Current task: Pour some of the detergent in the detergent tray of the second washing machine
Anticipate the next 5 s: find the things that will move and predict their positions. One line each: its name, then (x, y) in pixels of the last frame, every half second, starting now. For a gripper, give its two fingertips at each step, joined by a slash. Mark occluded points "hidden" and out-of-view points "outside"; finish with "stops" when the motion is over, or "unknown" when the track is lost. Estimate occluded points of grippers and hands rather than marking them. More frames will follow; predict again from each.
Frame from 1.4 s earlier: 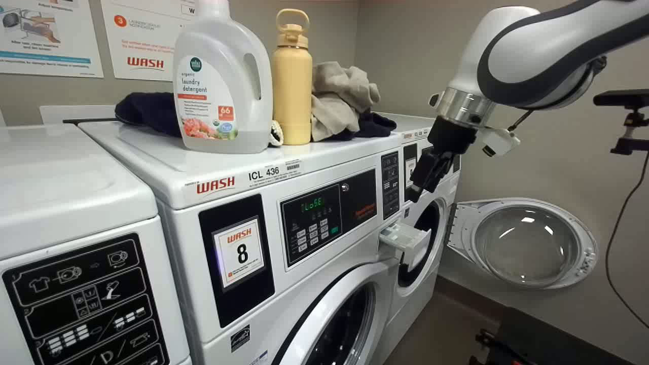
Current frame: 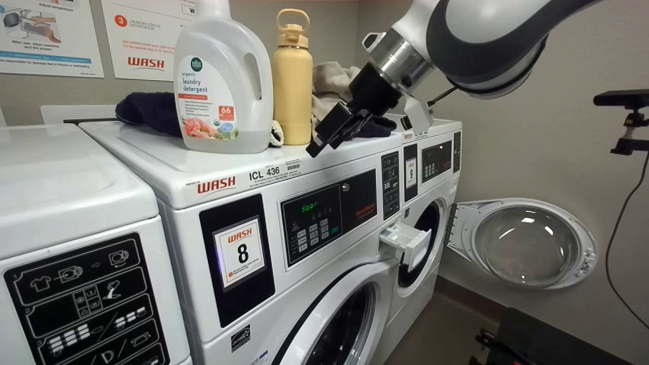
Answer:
white laundry detergent bottle: (223, 81) (223, 81) (223, 81) (223, 81) (223, 81) (221, 81) (218, 81) (210, 82) (207, 82) (211, 82) (225, 79)
gripper: (331, 146)/(311, 153) (299, 115)/(273, 119) (284, 101)/(253, 101) (285, 66)/(252, 59) (279, 65)/(245, 58) (280, 81)/(246, 77) (269, 80)/(250, 78) (257, 80)/(249, 80) (256, 80)/(248, 80) (259, 80)/(251, 79) (273, 79)/(265, 78)

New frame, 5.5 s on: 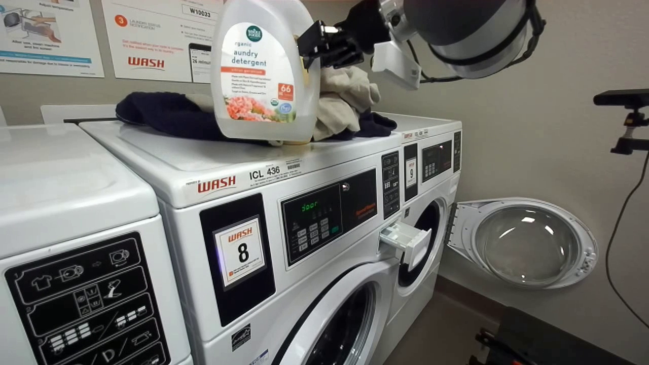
white laundry detergent bottle: (267, 69) (302, 74) (338, 79) (369, 83) (399, 88) (430, 98) (454, 116) (469, 139) (474, 166) (482, 181) (491, 190)
gripper: (308, 69)/(301, 67) (337, 82)/(331, 81) (370, 77)/(364, 76) (399, 78)/(393, 77) (428, 85)/(422, 84) (457, 88)/(450, 89) (477, 99)/(470, 102) (487, 119)/(481, 122) (484, 144)/(479, 148) (496, 155)/(491, 159) (501, 163)/(497, 167)

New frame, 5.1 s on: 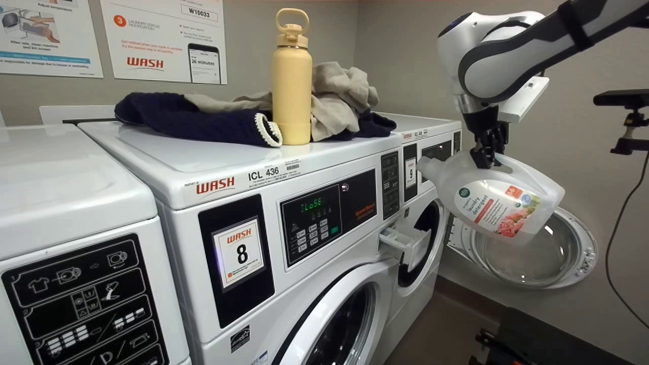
white laundry detergent bottle: (493, 193) (490, 195) (491, 194) (497, 188) (499, 181) (495, 174) (494, 169) (500, 167) (498, 167) (495, 164) (494, 162)
gripper: (501, 164)/(497, 169) (494, 167)/(491, 172) (490, 160)/(489, 165) (491, 156)/(491, 162) (486, 157)/(487, 161) (477, 148)/(479, 153) (475, 147)/(477, 152) (478, 147)/(480, 152) (473, 148)/(475, 152) (469, 146)/(471, 150) (467, 144)/(469, 148)

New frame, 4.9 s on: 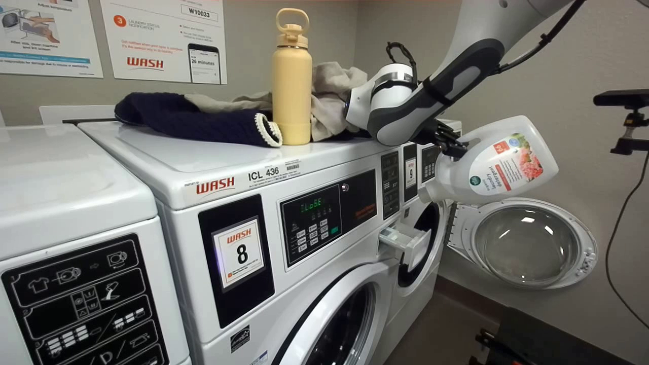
white laundry detergent bottle: (495, 162) (492, 162) (489, 161) (485, 160) (481, 159) (456, 159) (423, 158) (391, 157) (363, 141) (324, 94) (247, 71)
gripper: (467, 144)/(470, 148) (466, 144)/(469, 148) (464, 143)/(467, 147) (466, 141)/(467, 146) (473, 132)/(473, 138) (473, 130)/(473, 135) (445, 130)/(444, 134) (403, 128)/(402, 132) (378, 112)/(377, 116) (346, 72)/(344, 74) (276, 42)/(272, 42)

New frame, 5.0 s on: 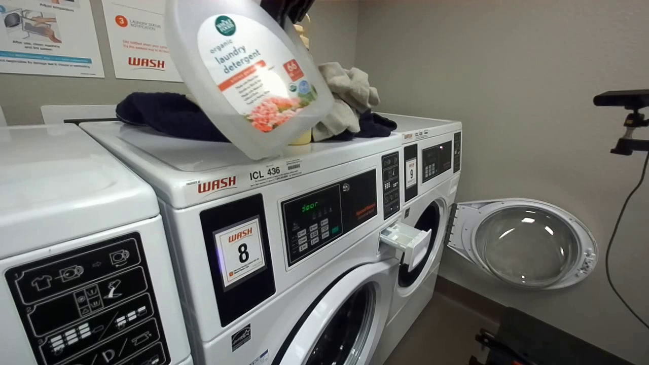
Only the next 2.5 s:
white laundry detergent bottle: (247, 71) (190, 78) (188, 76) (180, 79) stops
gripper: (276, 42)/(272, 42) (231, 66)/(225, 65) (230, 69)/(221, 67) (236, 39)/(206, 26) (257, 19)/(222, 4) (280, 22)/(249, 17)

